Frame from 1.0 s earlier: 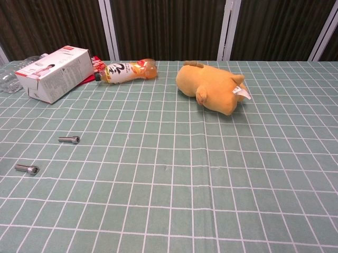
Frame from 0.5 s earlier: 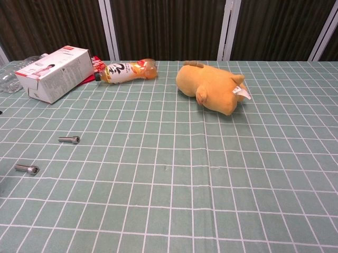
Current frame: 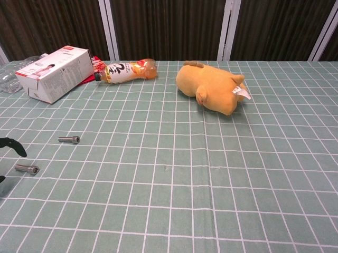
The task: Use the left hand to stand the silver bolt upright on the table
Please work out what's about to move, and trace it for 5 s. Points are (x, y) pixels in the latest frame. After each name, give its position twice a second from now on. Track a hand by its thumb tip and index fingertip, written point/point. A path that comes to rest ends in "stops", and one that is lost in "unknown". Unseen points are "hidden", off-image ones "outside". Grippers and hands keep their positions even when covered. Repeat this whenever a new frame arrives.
silver bolt: (27, 169) (27, 169) (26, 170) (26, 168) (32, 169) (36, 168) stops
left black and silver robot hand: (5, 177)/(26, 156) (17, 176)/(27, 164) (19, 172)/(23, 167) (17, 168)/(21, 162) (24, 169)/(28, 163) (26, 162)/(41, 147) (26, 137)/(38, 123) (56, 137)/(64, 126) (62, 140)/(67, 134) (63, 142)/(65, 137) (64, 138)/(64, 134)

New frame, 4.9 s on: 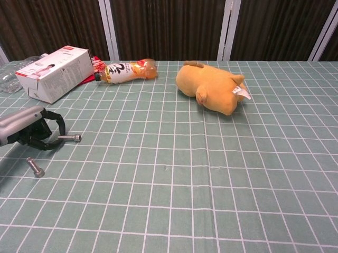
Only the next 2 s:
silver bolt: (71, 138) (76, 136) stops
left black and silver robot hand: (63, 140)/(63, 135) (69, 134)/(69, 129) (73, 130)/(74, 123) (65, 129)/(74, 113) (61, 129)/(73, 107)

